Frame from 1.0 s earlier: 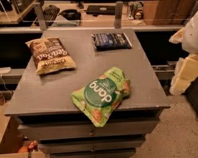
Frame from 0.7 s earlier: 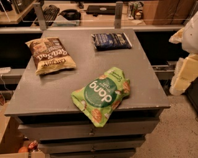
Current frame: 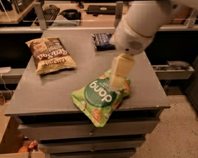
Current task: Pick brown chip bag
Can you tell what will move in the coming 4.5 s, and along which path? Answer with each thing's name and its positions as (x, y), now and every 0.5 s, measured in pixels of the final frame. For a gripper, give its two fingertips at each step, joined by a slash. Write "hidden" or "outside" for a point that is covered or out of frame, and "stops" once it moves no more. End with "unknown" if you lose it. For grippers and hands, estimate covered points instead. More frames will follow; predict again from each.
brown chip bag: (50, 56) (50, 56) (50, 56) (50, 56) (50, 56) (50, 55) (49, 55) (47, 54) (45, 51) (43, 50)
robot gripper: (114, 89)/(111, 42) (90, 87)/(89, 42) (76, 84)/(77, 42) (66, 79)/(70, 41) (57, 74)/(62, 41) (55, 73)/(60, 43) (53, 72)/(58, 46) (51, 69)/(56, 48) (48, 64)/(51, 49) (45, 56)/(48, 49)

